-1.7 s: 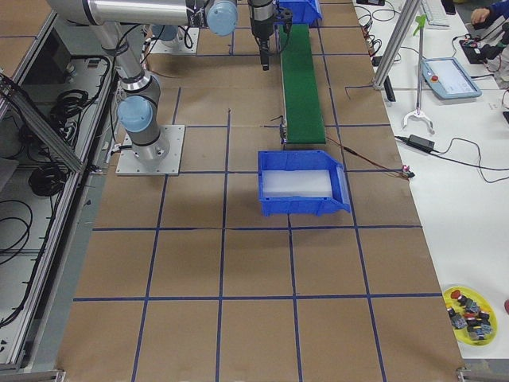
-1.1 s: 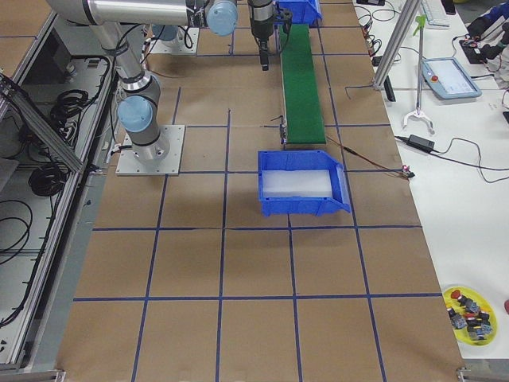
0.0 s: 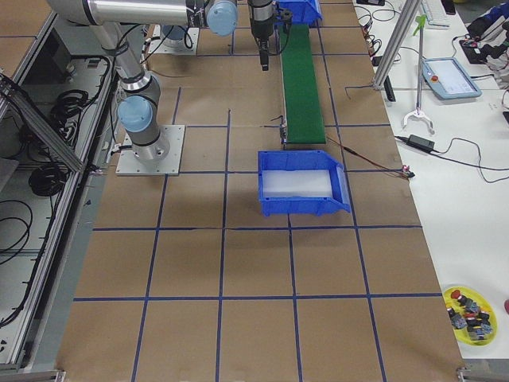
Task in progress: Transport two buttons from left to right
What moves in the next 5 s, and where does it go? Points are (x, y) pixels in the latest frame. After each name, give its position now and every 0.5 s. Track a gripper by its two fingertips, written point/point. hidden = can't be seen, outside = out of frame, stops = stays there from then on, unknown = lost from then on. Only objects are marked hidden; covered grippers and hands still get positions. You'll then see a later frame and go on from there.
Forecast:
robot's left gripper: outside outside outside outside outside/(279, 7) (278, 3)/(278, 11) (278, 7)/(279, 14) (278, 9)/(279, 15) (280, 9)/(280, 12) outside outside

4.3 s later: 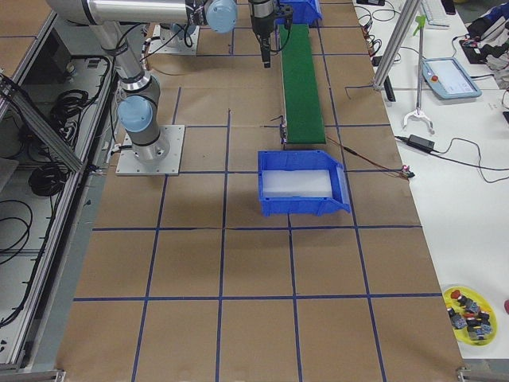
yellow-capped push button: hidden hidden hidden hidden (291, 22) (292, 31) (292, 35) (293, 38) (293, 41) (293, 44) (293, 47)
robot's left gripper: (282, 0)/(282, 4) outside outside (293, 4)/(293, 8) (293, 25)/(293, 28) (292, 33)/(293, 37) (294, 30)/(295, 37) (298, 14)/(299, 23) outside/(300, 4) outside outside

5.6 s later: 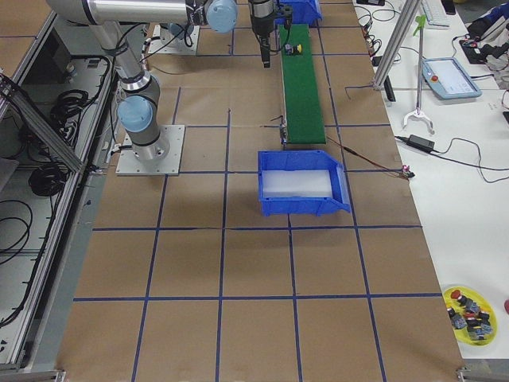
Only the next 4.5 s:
yellow-capped push button: (293, 50) (293, 53) (294, 56) (294, 60) (294, 63) (295, 66) (295, 69) (296, 73) (296, 76) (297, 80)
red-capped push button: hidden hidden hidden hidden hidden hidden hidden (299, 3) (296, 14) (294, 25)
robot's left gripper: outside (292, 3)/(293, 10) (291, 9)/(292, 17) (293, 11)/(293, 15) outside/(295, 4) outside outside (296, 5)/(298, 9) (294, 23)/(295, 27) (292, 30)/(294, 34)

